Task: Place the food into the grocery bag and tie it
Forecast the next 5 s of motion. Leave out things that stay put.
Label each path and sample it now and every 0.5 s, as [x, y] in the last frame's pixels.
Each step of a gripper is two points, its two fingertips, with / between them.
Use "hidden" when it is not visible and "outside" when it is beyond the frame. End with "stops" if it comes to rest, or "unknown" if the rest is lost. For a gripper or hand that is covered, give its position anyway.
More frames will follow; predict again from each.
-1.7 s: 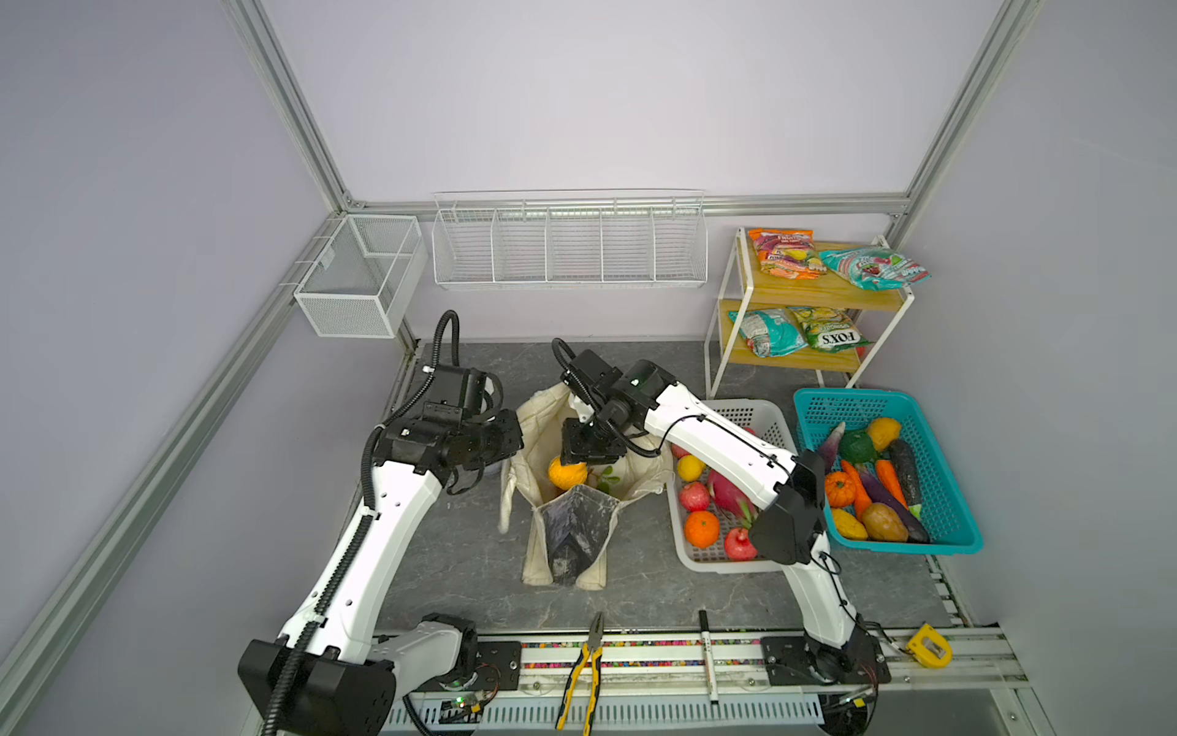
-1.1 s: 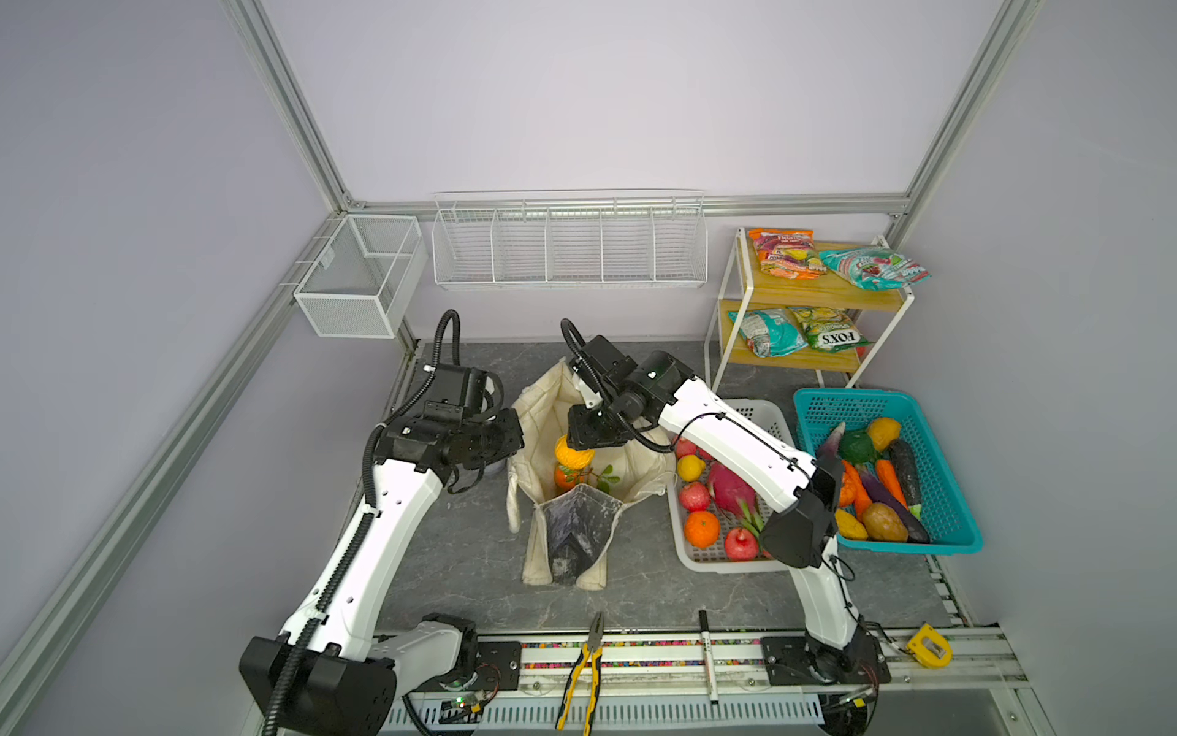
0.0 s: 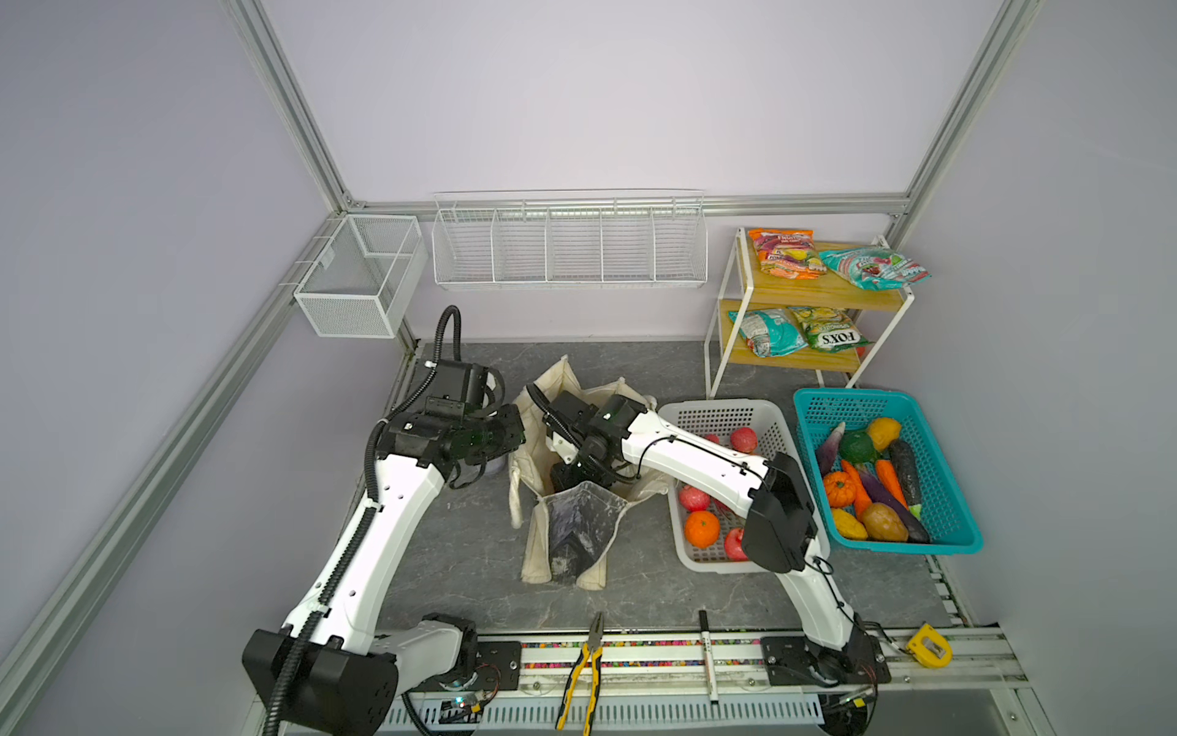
robot's right gripper: [559, 505]/[578, 497] [550, 506]/[575, 496] [550, 507]/[585, 491] [548, 458]/[587, 441] [638, 379]/[685, 360] [730, 384]/[784, 390] [747, 435]/[798, 455] [732, 450]/[780, 465] [721, 464]/[764, 461] [707, 461]/[747, 454] [706, 468]/[745, 461]

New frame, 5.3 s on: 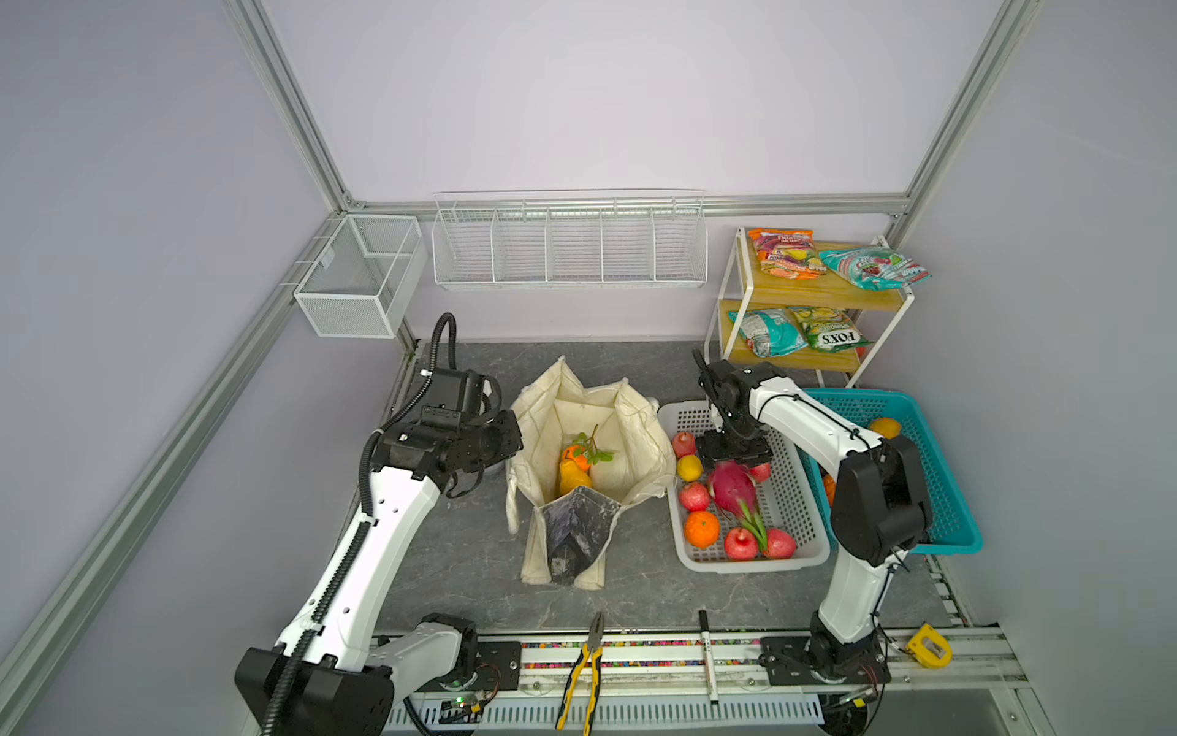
pink dragon fruit: [734, 493] [735, 495] [735, 496] [734, 481] [728, 427] [663, 367] [595, 381] [577, 421] [574, 442] [569, 458] [566, 471]
robot's right gripper: [708, 473]/[748, 466] [710, 482]/[750, 476] [712, 485]/[750, 481] [711, 471]/[748, 467] [713, 407]/[752, 406] [650, 353]/[684, 346] [570, 365]/[600, 353] [566, 426]/[594, 413] [557, 445]/[584, 427] [563, 462]/[590, 444] [559, 485]/[584, 465]

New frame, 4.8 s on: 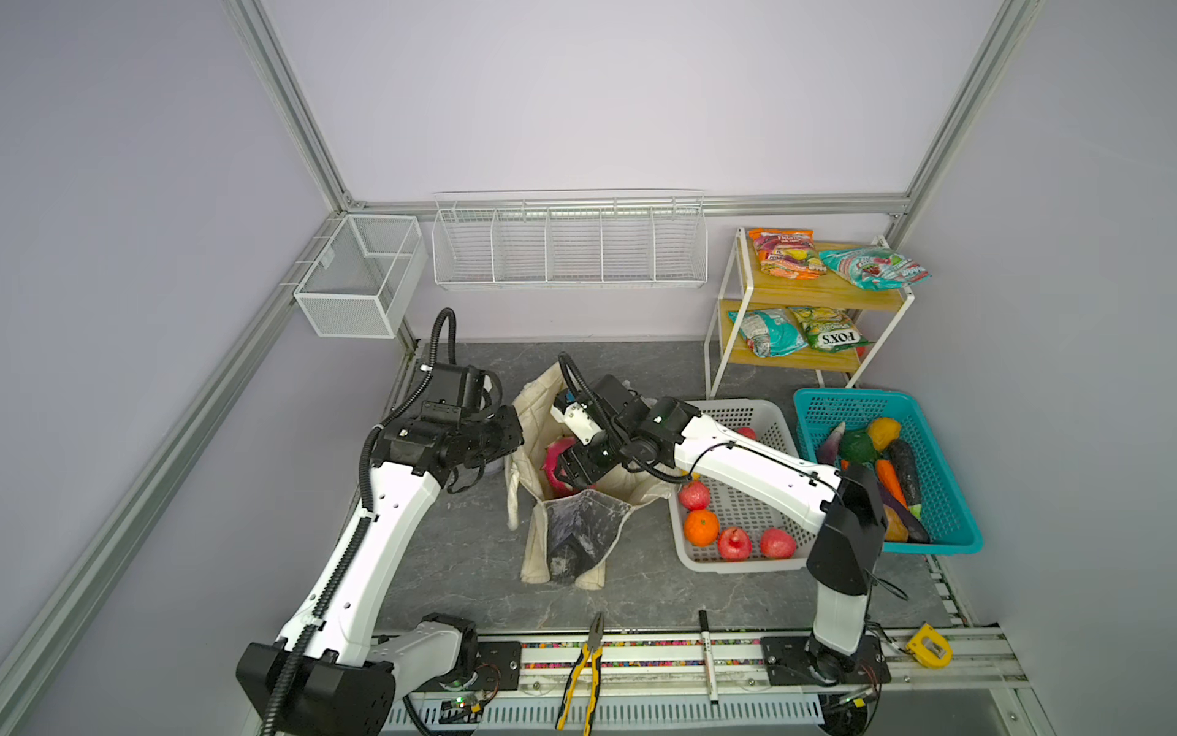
robot's right gripper: [557, 475]/[583, 456] [561, 490]/[587, 470] [552, 491]/[583, 464] [556, 481]/[585, 456] [562, 418]/[598, 389] [693, 360]/[742, 350] [723, 423]/[770, 434] [690, 470]/[734, 484] [683, 478]/[724, 493] [683, 486]/[720, 501] [680, 487]/[713, 502]

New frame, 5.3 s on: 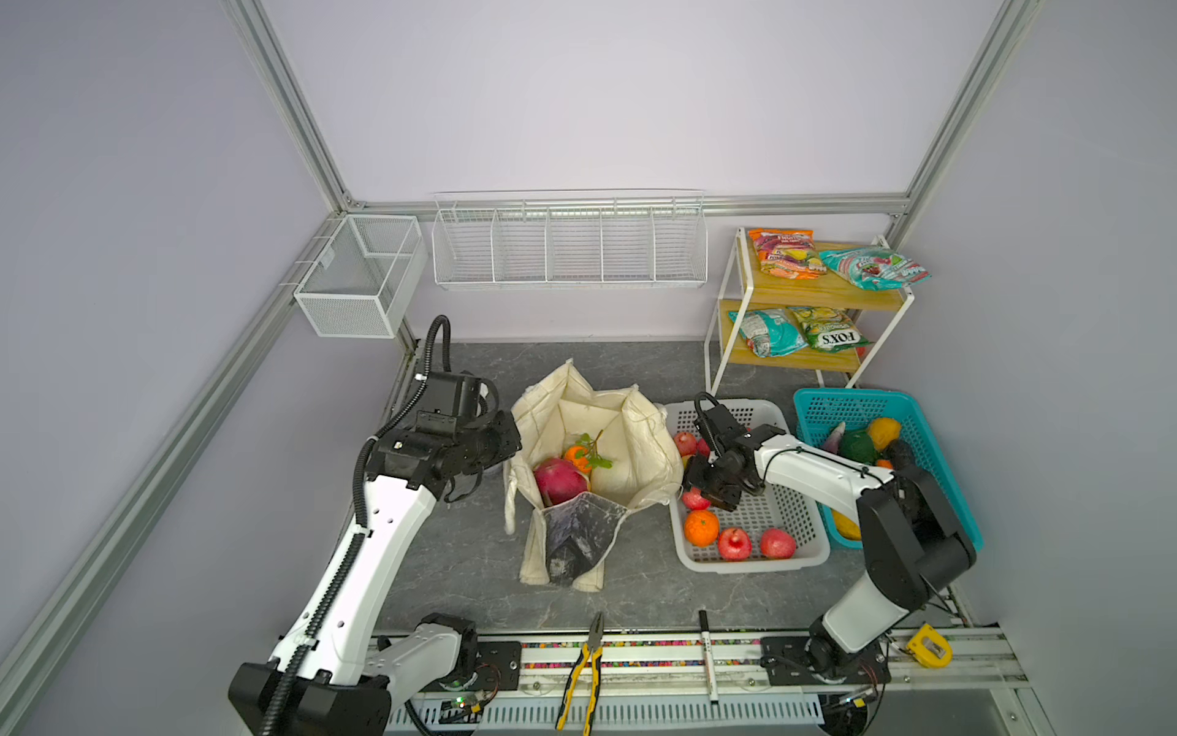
red apple: [697, 495] [704, 492] [711, 419] hidden hidden hidden hidden hidden [596, 471] stops
robot's right gripper: [682, 489]/[709, 503] [686, 489]/[710, 501] [717, 404]/[743, 415] [615, 386]/[643, 380] [579, 438]/[604, 427] [570, 460]/[593, 448] [567, 465]/[590, 454] [573, 469]/[595, 457] [571, 472]/[607, 454] [575, 446]/[613, 430] [670, 377]/[715, 375]

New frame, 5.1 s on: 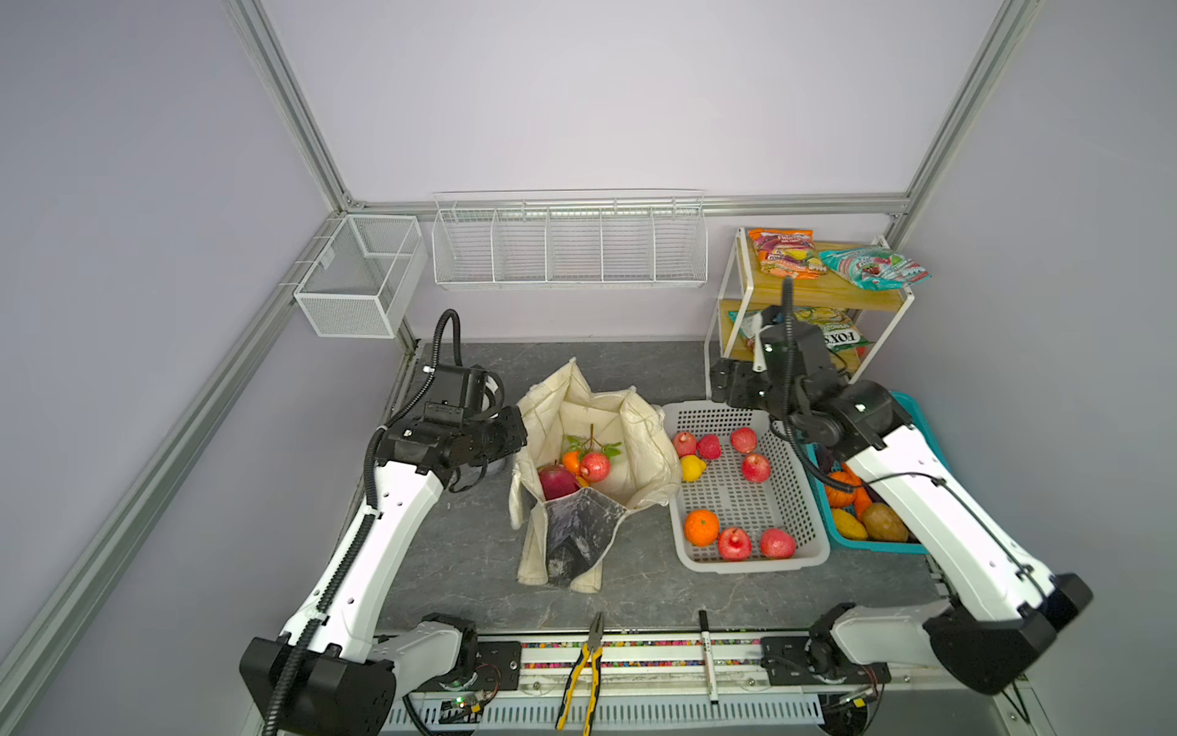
round dark green vegetable: hidden [855, 447] [855, 447] [855, 447] [855, 447] [855, 447] [855, 447] [854, 443] [855, 428] [792, 415] [663, 417]
robot's right gripper: [711, 372]/[757, 377] [829, 398]/[871, 427] [849, 440]/[889, 471] [843, 452]/[887, 474] [841, 433]/[880, 455] [845, 428]/[882, 456] [839, 433]/[873, 463] [842, 434]/[866, 457] [868, 415]/[894, 441] [797, 401]/[831, 421] [623, 419]/[657, 417]

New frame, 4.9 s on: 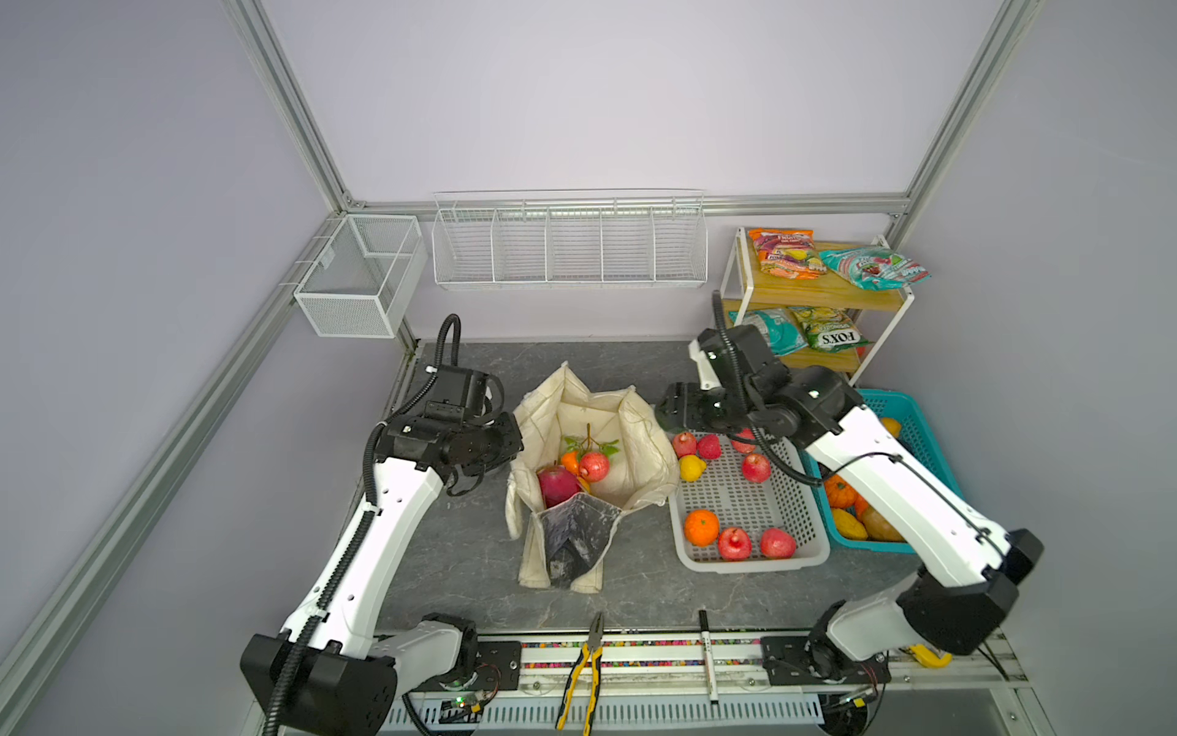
round dark green vegetable: [671, 412] [631, 435] [591, 457] [571, 468] [581, 461] [592, 456] [612, 472] [601, 487] stops
robot's right gripper: [658, 409]/[692, 413] [572, 456]/[603, 444] [555, 470]/[584, 457] [548, 476]/[576, 463] [559, 468]/[587, 455] [580, 455]/[609, 441] [573, 463]/[608, 445] [573, 449]/[608, 432] [663, 351]/[706, 345] [855, 384]/[903, 410] [866, 445]/[913, 471]

